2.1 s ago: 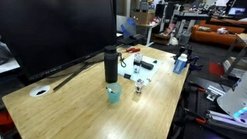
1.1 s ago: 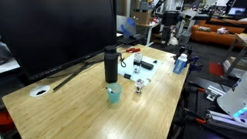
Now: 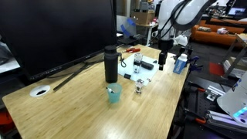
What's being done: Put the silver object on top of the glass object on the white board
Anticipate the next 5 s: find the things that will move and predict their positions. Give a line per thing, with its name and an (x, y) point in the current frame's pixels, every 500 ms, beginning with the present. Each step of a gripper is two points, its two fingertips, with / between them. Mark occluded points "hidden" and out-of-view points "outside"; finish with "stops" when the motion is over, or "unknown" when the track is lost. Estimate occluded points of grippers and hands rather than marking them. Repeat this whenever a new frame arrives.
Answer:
small silver metal piece: (149, 80) (149, 80) (149, 80) (149, 80) (149, 80) (149, 80) (149, 80) (149, 79) (150, 78) (152, 70) (151, 59)
gripper: (163, 64)/(161, 69) (163, 64)/(161, 70) (159, 71)/(157, 77) (156, 76)/(154, 82) (152, 75)/(151, 82) (151, 74)/(149, 82) (150, 77)/(150, 81) (150, 79)/(150, 80) (150, 77)/(150, 78) (153, 69)/(153, 70) (152, 58)/(151, 59)

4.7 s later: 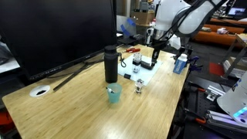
small silver metal piece: (152, 65) (150, 54) (150, 49) (150, 46) (146, 49) (142, 50) (138, 51) stops
gripper: (153, 64)/(153, 65) (150, 53)/(150, 54) (149, 45)/(150, 46) (150, 45)/(151, 46) (146, 49)/(146, 49) (140, 49)/(140, 50) (138, 50)/(139, 51) (139, 50)/(139, 50) (139, 51)/(139, 52) stops

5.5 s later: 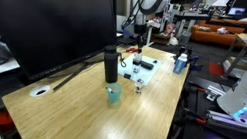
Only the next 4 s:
gripper: (139, 51)/(140, 52) (139, 51)/(140, 52) (139, 51)/(139, 52) (139, 51)/(139, 52) (139, 52)/(140, 53) (139, 52)/(140, 53) (138, 50)/(141, 54) (138, 45)/(141, 49) (138, 46)/(141, 50)

